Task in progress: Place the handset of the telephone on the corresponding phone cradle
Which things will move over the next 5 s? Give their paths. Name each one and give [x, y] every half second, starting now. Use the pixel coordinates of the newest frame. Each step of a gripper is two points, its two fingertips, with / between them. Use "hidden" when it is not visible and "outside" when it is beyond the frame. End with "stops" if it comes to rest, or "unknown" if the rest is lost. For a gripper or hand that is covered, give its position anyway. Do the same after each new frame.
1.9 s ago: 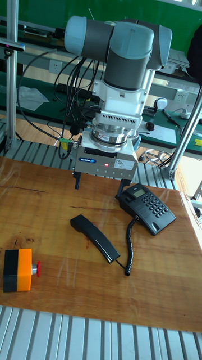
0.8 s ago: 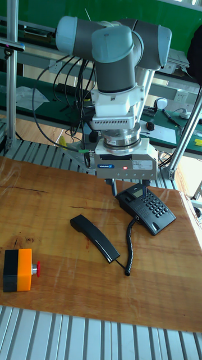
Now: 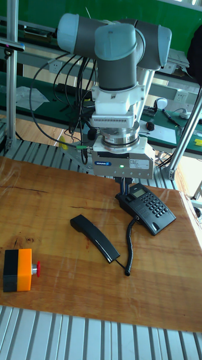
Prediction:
robot gripper: [123, 194]/[127, 194] [119, 193]/[124, 193] [112, 188]/[119, 189] [103, 181]/[120, 183] [96, 174]/[110, 175] [95, 171]/[102, 172] [93, 170]/[97, 171] [97, 173]/[102, 173] [107, 173]/[112, 173] [107, 181]/[111, 182] [102, 187]/[107, 187]

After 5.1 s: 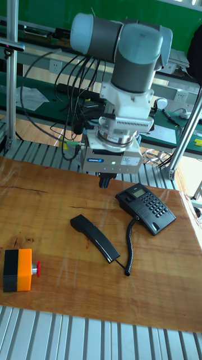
robot gripper: [101, 188]/[106, 188] [99, 196]/[103, 196] [99, 201]/[103, 202] [99, 202]/[103, 202] [99, 202]/[103, 202] [108, 194]/[112, 195] [113, 189]/[117, 190] [111, 200]/[115, 200] [108, 214]/[112, 214] [106, 227]/[109, 227] [101, 229]/[107, 227]

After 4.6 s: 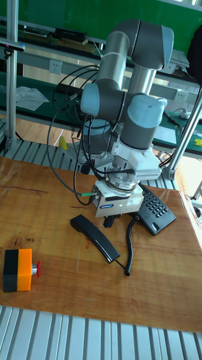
robot gripper: [106, 227]/[109, 227] [100, 229]/[107, 227] [95, 231]/[104, 227] [89, 233]/[102, 228] [85, 234]/[102, 226] [85, 236]/[103, 228] [86, 239]/[104, 231] [86, 241]/[104, 234] [87, 242]/[102, 235] [88, 243]/[100, 237] [87, 242]/[100, 236]

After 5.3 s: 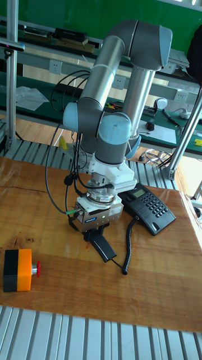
black telephone handset: [93, 236] [92, 234] [93, 234] [98, 237] [98, 231] [100, 222] [107, 211] [113, 208] [120, 204] [126, 201] [127, 200]
robot gripper: [86, 241]/[99, 236] [86, 239]/[99, 234] [87, 238]/[100, 233] [91, 242]/[105, 237] [91, 235]/[104, 231] [92, 225]/[106, 222] [100, 214]/[114, 211] [106, 211]/[120, 207] [113, 207]/[126, 204] [120, 203]/[132, 200] [121, 203]/[134, 199]

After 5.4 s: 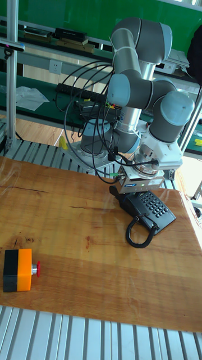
black telephone handset: [129, 200] [131, 197] [132, 198] [132, 199] [133, 200] [133, 201] [132, 202] [132, 204] [131, 205] [134, 206] [135, 204]
robot gripper: [122, 202]/[135, 198] [125, 200]/[137, 196] [126, 201]/[138, 196] [127, 202]/[138, 197] [128, 204]/[139, 198] [128, 205]/[139, 199] [127, 206]/[138, 201] [126, 207]/[138, 202] [126, 208]/[138, 203] [128, 210]/[140, 205] [129, 207]/[141, 202]

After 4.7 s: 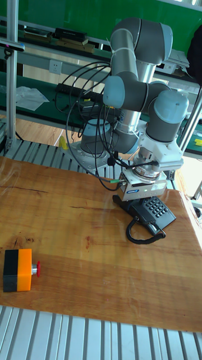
black telephone handset: [135, 207] [134, 202] [134, 197] [136, 200] [139, 204] [140, 207] [141, 210] [142, 213] [144, 209] [145, 204] [141, 204]
robot gripper: [129, 210]/[141, 205] [128, 205]/[140, 201] [127, 200]/[140, 197] [129, 203]/[142, 200] [132, 207]/[145, 205] [133, 209]/[146, 208] [134, 212]/[148, 212] [135, 214]/[149, 215] [137, 211]/[150, 209] [139, 207]/[150, 202] [136, 207]/[146, 201]

